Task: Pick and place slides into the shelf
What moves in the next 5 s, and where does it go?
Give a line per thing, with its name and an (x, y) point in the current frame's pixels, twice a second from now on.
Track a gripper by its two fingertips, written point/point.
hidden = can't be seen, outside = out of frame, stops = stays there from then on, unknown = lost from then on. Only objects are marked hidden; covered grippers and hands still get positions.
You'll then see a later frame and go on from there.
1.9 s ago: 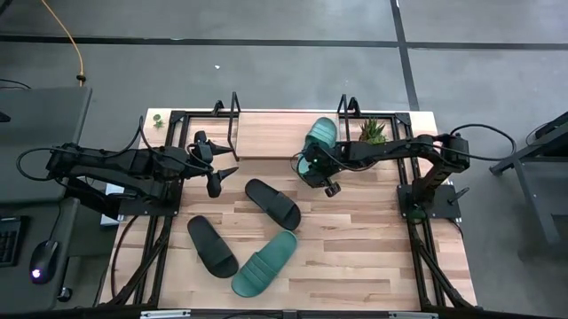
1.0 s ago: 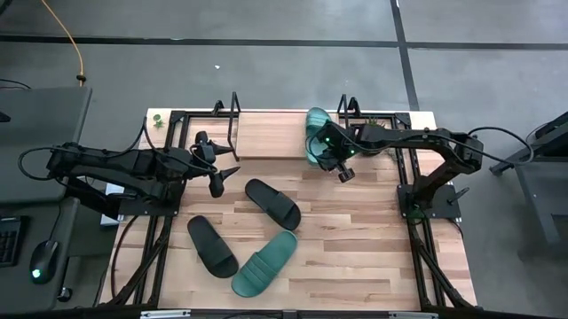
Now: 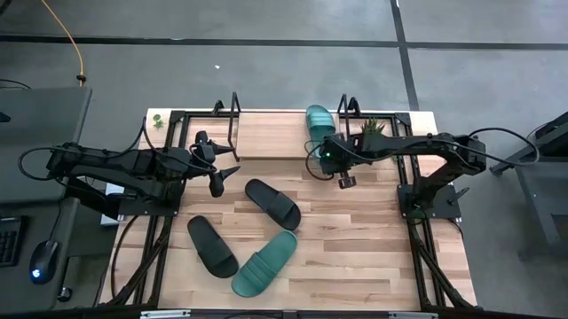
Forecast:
robot's right gripper: (332, 164)/(332, 164) (312, 140)/(312, 140) (307, 126)/(307, 126) (297, 128)/(297, 123) (308, 131)/(309, 121) (314, 132)/(315, 122) (292, 143)/(293, 133) (279, 178)/(279, 168) (276, 219)/(274, 209) (267, 253)/(264, 242) (271, 269)/(268, 259)

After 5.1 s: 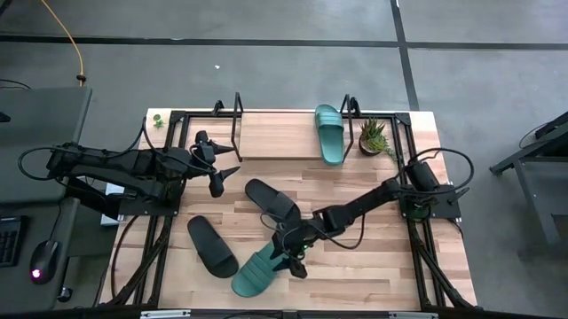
teal slide sandal: (264, 264) (264, 264) (264, 264) (264, 264) (264, 264) (263, 262) (265, 253) (270, 230) (273, 199) (274, 173) (276, 152)
robot's right gripper: (273, 271)/(270, 260) (274, 273)/(271, 263) (274, 277)/(271, 267) (272, 278)/(270, 268) (271, 275)/(270, 271) (270, 270)/(270, 270) (269, 263)/(269, 263) (272, 247)/(272, 247) (270, 215)/(270, 215) (267, 178)/(267, 178) (261, 150)/(261, 150)

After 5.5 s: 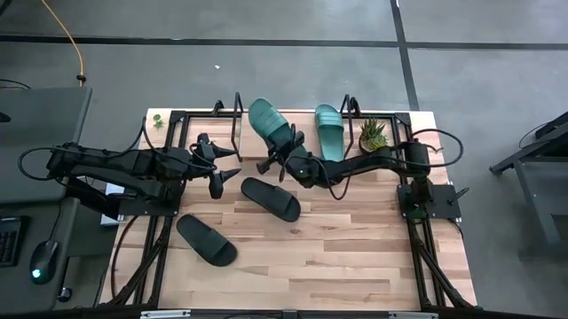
teal slide sandal: (278, 131) (288, 131) (298, 132) (304, 130) (300, 126) (301, 128) (302, 132) (303, 136) stops
robot's right gripper: (263, 137)/(263, 137) (269, 132)/(269, 132) (274, 126)/(274, 126) (295, 129)/(295, 129) (285, 124)/(285, 124) (287, 126)/(287, 126) (290, 129)/(290, 129) (291, 131)/(296, 131) (289, 135)/(298, 133) (285, 136)/(294, 133) (268, 143)/(273, 135)

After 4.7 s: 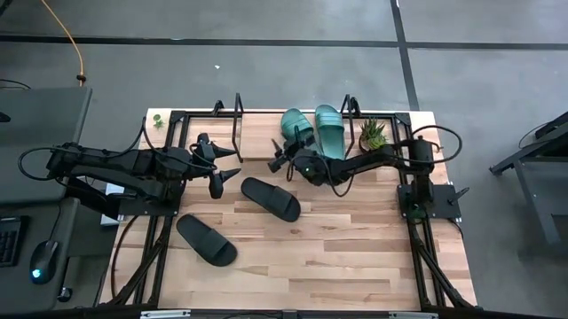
robot's right gripper: (273, 139)/(281, 133) (272, 142)/(276, 134) (284, 135)/(289, 128) (270, 129)/(276, 121) (284, 145)/(289, 137) (299, 166)/(302, 157) (301, 176)/(302, 167) (308, 181)/(311, 171) (316, 171)/(319, 163) (314, 168)/(317, 159) (313, 168)/(316, 159)

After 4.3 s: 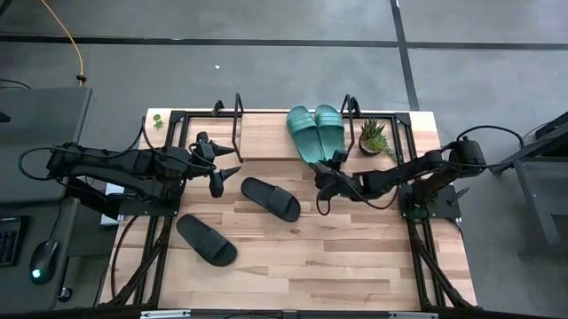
robot's right gripper: (315, 169)/(318, 160) (314, 168)/(316, 159) (313, 167)/(315, 159) (313, 165)/(314, 164) (312, 163)/(312, 163) (300, 167)/(300, 167) (285, 141)/(285, 141) (282, 130)/(282, 130) (286, 129)/(286, 129) (295, 126)/(295, 126) (271, 142)/(271, 142)

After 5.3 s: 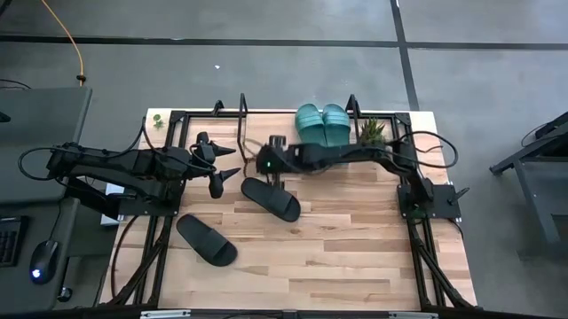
robot's right gripper: (266, 162)/(266, 162) (269, 188)/(269, 188) (274, 203)/(274, 203) (282, 216)/(282, 216) (289, 212)/(290, 208) (290, 212)/(291, 200) (290, 207)/(291, 195) (286, 205)/(288, 193) (284, 205)/(287, 193) (284, 201)/(285, 199) (280, 201)/(280, 201)

